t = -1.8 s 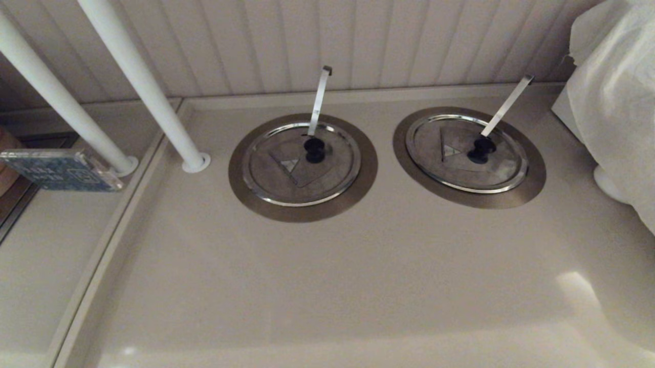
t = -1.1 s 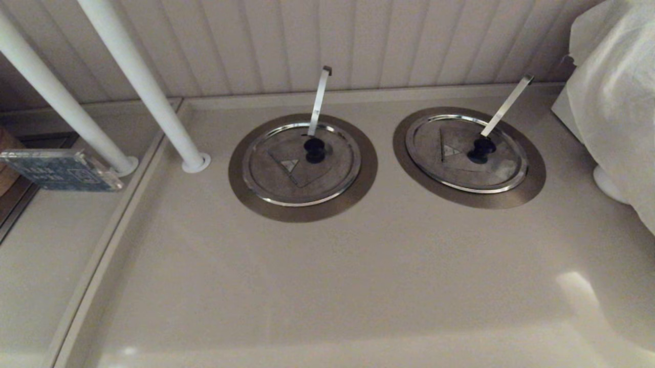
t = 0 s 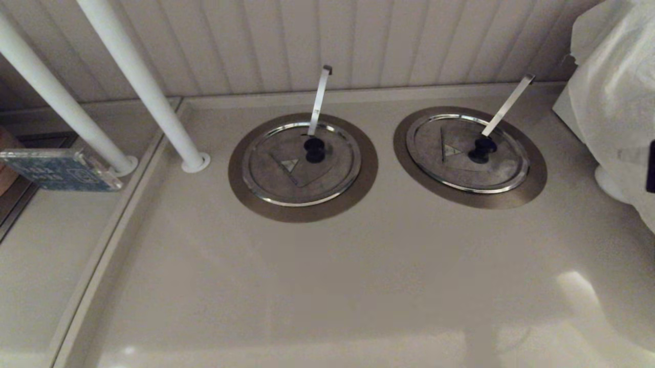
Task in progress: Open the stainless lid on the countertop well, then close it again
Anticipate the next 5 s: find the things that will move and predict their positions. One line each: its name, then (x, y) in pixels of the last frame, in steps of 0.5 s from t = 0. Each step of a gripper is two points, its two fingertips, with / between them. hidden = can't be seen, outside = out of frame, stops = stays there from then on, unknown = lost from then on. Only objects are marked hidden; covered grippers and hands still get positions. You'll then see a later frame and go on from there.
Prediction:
robot's right gripper: (621, 154)/(622, 154) (527, 148)/(528, 148) (549, 119)/(550, 119) (539, 118)/(559, 119) (499, 124)/(542, 128) (468, 136)/(513, 141) (455, 144)/(501, 149) (449, 141)/(495, 146) (448, 136)/(496, 141) (445, 126)/(494, 131) (439, 117)/(488, 122)

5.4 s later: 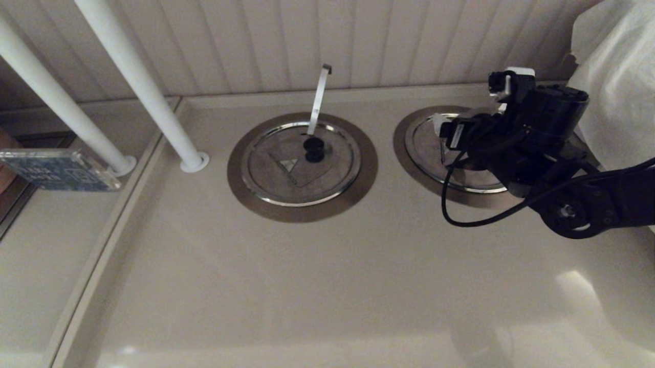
hinged stainless lid with black knob: (465, 134) (452, 132) (424, 137) stops
robot's right gripper: (431, 118)/(482, 120) (417, 121)/(469, 115) (386, 126)/(437, 115) (384, 93)/(440, 85) (396, 77)/(458, 70) (471, 87)/(526, 87) (478, 103)/(527, 107) (474, 109)/(513, 113) (494, 104)/(497, 104) (508, 106)/(509, 106) (501, 95)/(502, 95)

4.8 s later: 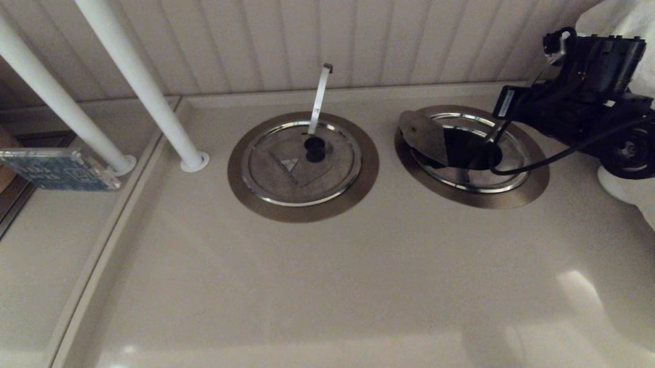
steel ladle with hooked handle: (507, 116) (500, 116) (503, 117) (496, 114) (489, 108) (492, 103) (500, 109) (510, 110) (501, 98) (499, 94) (508, 99)
robot's right gripper: (507, 96)/(508, 96) (490, 100)/(491, 100) (497, 106)/(499, 106) (494, 93)/(495, 93) (484, 92)/(485, 92) (498, 70)/(499, 71) (507, 78)/(509, 78) (521, 72)/(522, 73) (506, 67)/(507, 67) (509, 59)/(510, 59) (527, 65)/(528, 65)

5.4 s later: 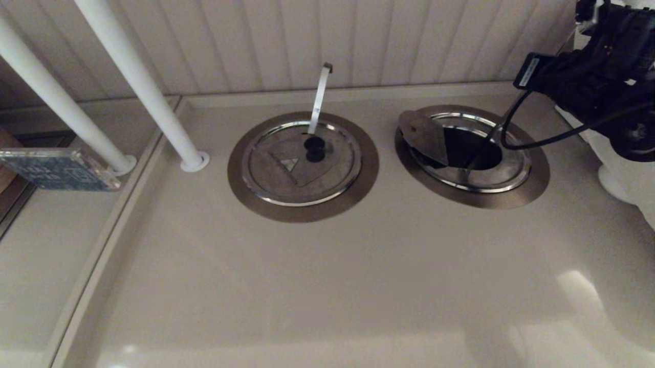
steel ladle with hooked handle: (515, 103) (512, 99) (511, 100) (509, 109) (502, 114) stops
robot's right gripper: (530, 62)/(531, 62) (506, 65)/(508, 65) (530, 60)/(532, 60) (512, 77)/(513, 78) (495, 84)/(521, 88) (483, 96)/(524, 99) (455, 110)/(506, 109) (425, 140)/(480, 115) (394, 158)/(437, 128) (397, 147)/(440, 118) (408, 130)/(455, 101)

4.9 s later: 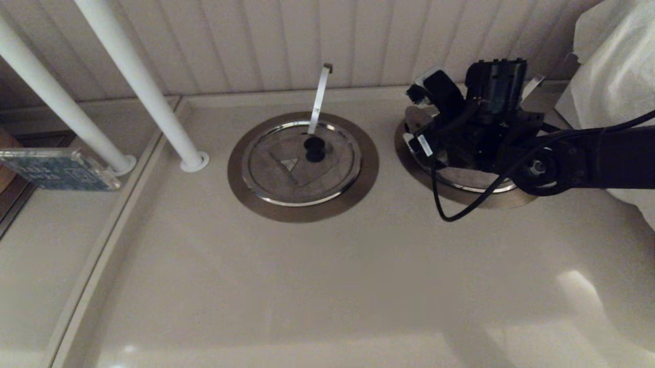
hinged stainless lid with black knob: (426, 136) (438, 132) (446, 130) (429, 134) (425, 137) (423, 139) (423, 139) (423, 138) (429, 134) (436, 131) (442, 131)
robot's right gripper: (407, 133)/(453, 104) (425, 115)/(477, 86) (462, 112)/(523, 80) (526, 114)/(602, 81) (453, 120)/(517, 83) (388, 146)/(434, 112) (385, 151)/(428, 119) (400, 142)/(445, 111) (416, 131)/(463, 100) (431, 127)/(482, 95) (450, 127)/(506, 94)

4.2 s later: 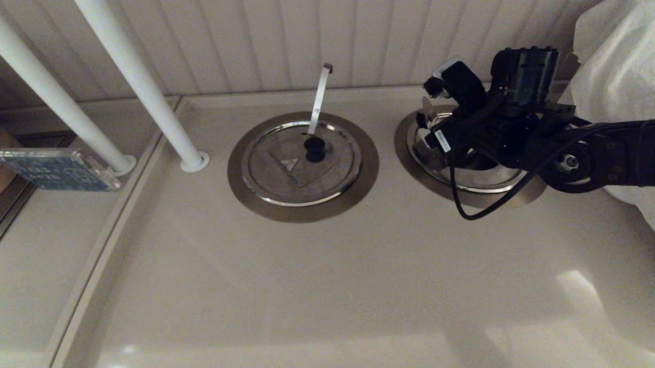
hinged stainless lid with black knob: (433, 132) (439, 131) (444, 130) (444, 131) (431, 136) (423, 139) (423, 139) (425, 136) (431, 132) (442, 130) (454, 130)
robot's right gripper: (422, 128)/(471, 97) (439, 128)/(492, 95) (458, 133)/(514, 99) (491, 144)/(552, 111) (451, 132)/(510, 94) (395, 143)/(441, 111) (393, 138)/(435, 107) (399, 125)/(443, 94) (413, 115)/(460, 82) (430, 112)/(483, 76) (458, 119)/(513, 84)

